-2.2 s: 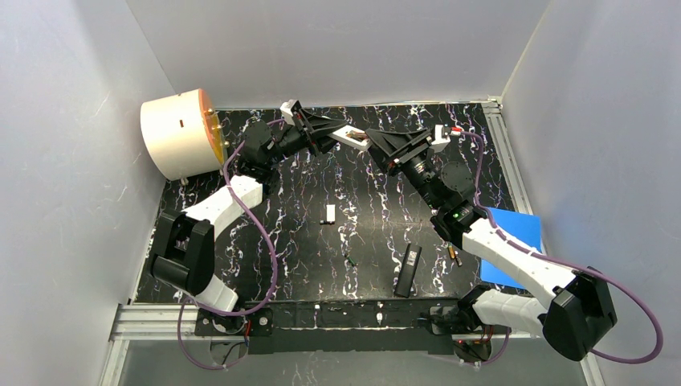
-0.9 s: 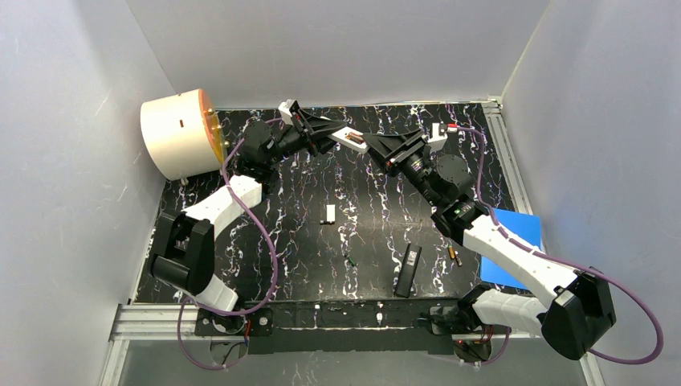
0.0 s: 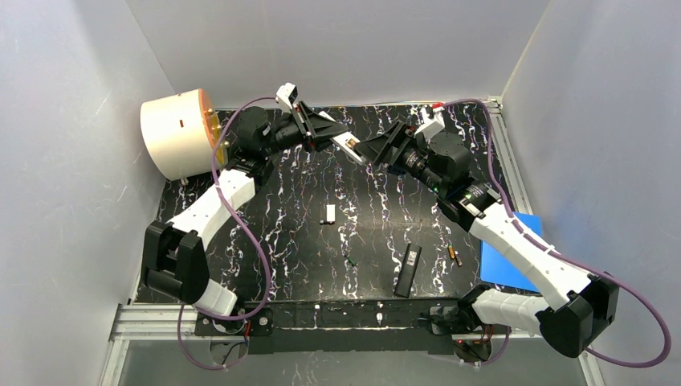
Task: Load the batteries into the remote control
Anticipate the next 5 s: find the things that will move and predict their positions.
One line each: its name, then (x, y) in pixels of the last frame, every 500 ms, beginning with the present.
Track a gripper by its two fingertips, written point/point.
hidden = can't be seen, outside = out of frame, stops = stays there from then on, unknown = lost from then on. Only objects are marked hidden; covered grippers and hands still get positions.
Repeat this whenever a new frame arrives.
white remote control: (342, 138) (329, 144) (303, 180) (294, 194) (287, 207) (286, 213) stops
white battery cover: (331, 213) (331, 213) (331, 213) (331, 214) (332, 214) (333, 214) (365, 218) (380, 222) (379, 223) (379, 223) (378, 229)
robot's left gripper: (348, 131)/(348, 127) (333, 135)/(334, 132) (304, 170)/(307, 169) (286, 194)/(290, 192) (286, 202)/(290, 200) (286, 204)/(290, 202) stops
robot's right gripper: (357, 144)/(373, 151) (358, 146)/(376, 148) (339, 189)/(362, 190) (323, 204)/(346, 202) (327, 210)/(343, 209) (331, 213)/(338, 213) (370, 210)/(375, 214) (374, 211)/(389, 228) (385, 199)/(391, 200) (382, 207)/(385, 208) (391, 226)/(393, 226)

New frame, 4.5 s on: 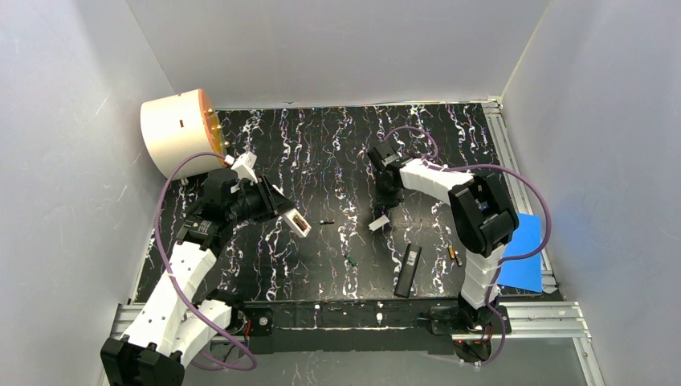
white remote control: (289, 211) (290, 212) (290, 212) (292, 212) (294, 212) (296, 211) (303, 216) (321, 222) (331, 221) (336, 219) (336, 219)
white battery cover: (379, 223) (378, 229) (377, 236) (377, 238) (377, 239) (378, 239) (376, 237) hidden hidden hidden hidden
robot's left gripper: (289, 204)/(294, 203) (291, 204)/(295, 203) (291, 205)/(295, 203) (293, 205)/(297, 204) (296, 204)/(300, 203) (297, 203)/(301, 202) (304, 209)/(307, 207) (324, 216)/(328, 215) (334, 207)/(338, 206) stops
robot's right gripper: (382, 207)/(385, 207) (391, 226)/(393, 226) (387, 236)/(395, 235) (373, 243)/(390, 236) (375, 245)/(386, 239) (379, 243)/(385, 239) (377, 241)/(383, 237) (367, 236)/(373, 233) (353, 239)/(358, 236) (345, 234)/(351, 231) (346, 235)/(351, 231)

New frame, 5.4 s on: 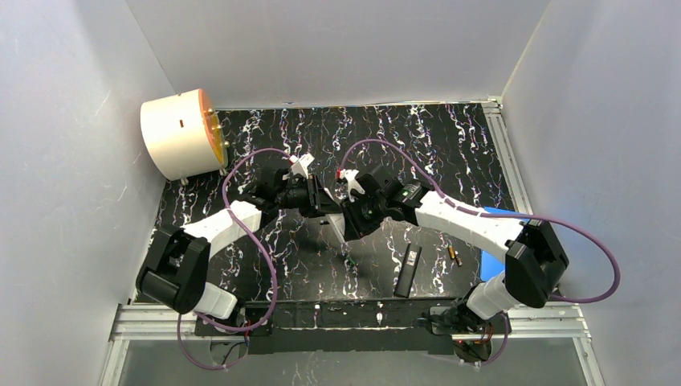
white remote control: (336, 220) (336, 220) (335, 217) (334, 213) (329, 218) (319, 232) (313, 241) (310, 244) (306, 248) stops
robot's left gripper: (339, 211)/(342, 210) (339, 211)/(342, 209) (340, 208)/(343, 206) (340, 203)/(343, 201) (330, 213)/(334, 211) (319, 224)/(323, 222) (311, 233)/(315, 230) (309, 233)/(312, 229) (299, 244)/(309, 234) (289, 255)/(306, 239) (287, 253)/(307, 240)
robot's right gripper: (346, 237)/(351, 234) (345, 235)/(350, 232) (344, 233)/(352, 228) (342, 229)/(354, 222) (375, 235)/(397, 231) (384, 255)/(401, 253) (386, 259)/(397, 258) (389, 259)/(395, 258) (386, 257)/(393, 257) (381, 259)/(395, 257) (376, 260)/(392, 257)

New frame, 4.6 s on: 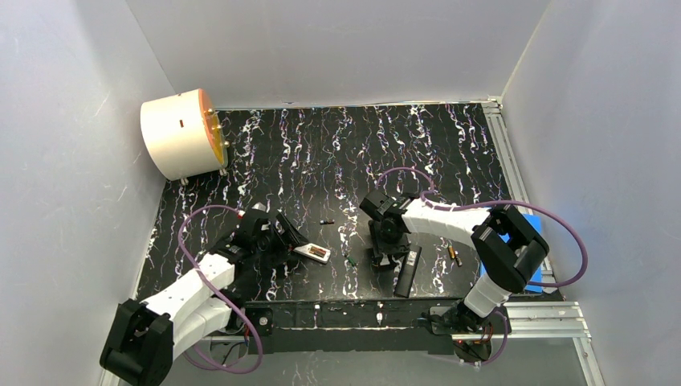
white battery cover: (386, 258) (381, 259) (378, 258) (373, 255) (375, 258) (375, 258) hidden hidden hidden hidden hidden
robot's left gripper: (288, 256)/(306, 241) (287, 249)/(307, 238) (293, 245)/(313, 236) (310, 240)/(325, 232) (312, 237)/(327, 229) (312, 238)/(327, 230) (312, 238)/(328, 229) (317, 238)/(332, 230) (334, 231)/(349, 223) (331, 231)/(346, 225) (320, 228)/(337, 221)
robot's right gripper: (381, 259)/(395, 257) (375, 260)/(391, 257) (374, 257)/(384, 255) (365, 249)/(376, 247) (370, 264)/(384, 261) (371, 265)/(383, 262) (369, 264)/(381, 261) (369, 258)/(376, 256) (362, 248)/(368, 246) (360, 244)/(373, 240) (367, 238)/(383, 230)

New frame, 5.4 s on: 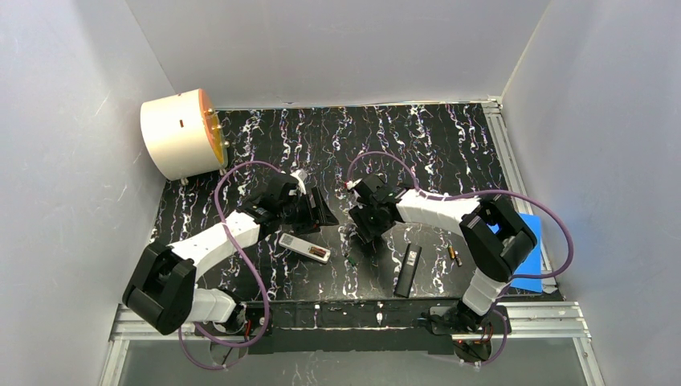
white battery cover: hidden (360, 228) (381, 281) stops
robot's left gripper: (320, 229)/(337, 222) (320, 229)/(337, 223) (327, 230)/(343, 222) (325, 222)/(341, 215) (298, 221)/(322, 214) (292, 238)/(317, 229) (294, 239)/(319, 231) (294, 242)/(319, 234) stops
robot's right gripper: (366, 239)/(377, 232) (368, 235)/(373, 231) (366, 230)/(371, 228) (372, 254)/(389, 250) (373, 260)/(388, 264) (383, 269)/(396, 276) (381, 272)/(392, 278) stops

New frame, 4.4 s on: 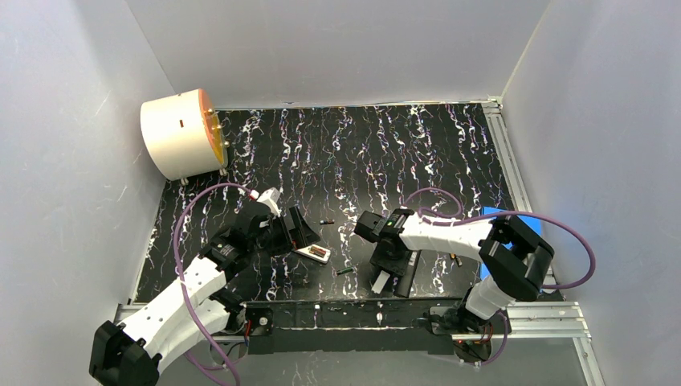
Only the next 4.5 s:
white battery cover: (381, 282) (380, 282) (379, 279) (377, 265) (370, 248) (364, 239) (355, 214) (348, 188) (346, 183) (347, 189)
robot's left gripper: (295, 245)/(319, 237) (295, 246)/(319, 238) (305, 248)/(327, 241) (328, 256)/(347, 252) (346, 254)/(364, 251) (361, 252)/(362, 252) (352, 226)/(353, 226) (341, 188)/(342, 190) (341, 180)/(341, 182) (312, 173)/(331, 192)
robot's right gripper: (382, 268)/(395, 274) (380, 270)/(392, 275) (384, 269)/(391, 272) (382, 252)/(389, 256) (369, 239)/(375, 243) (364, 235)/(371, 241) (367, 207)/(378, 221) (351, 176)/(355, 188) (350, 179)/(350, 180) (357, 176)/(357, 176)

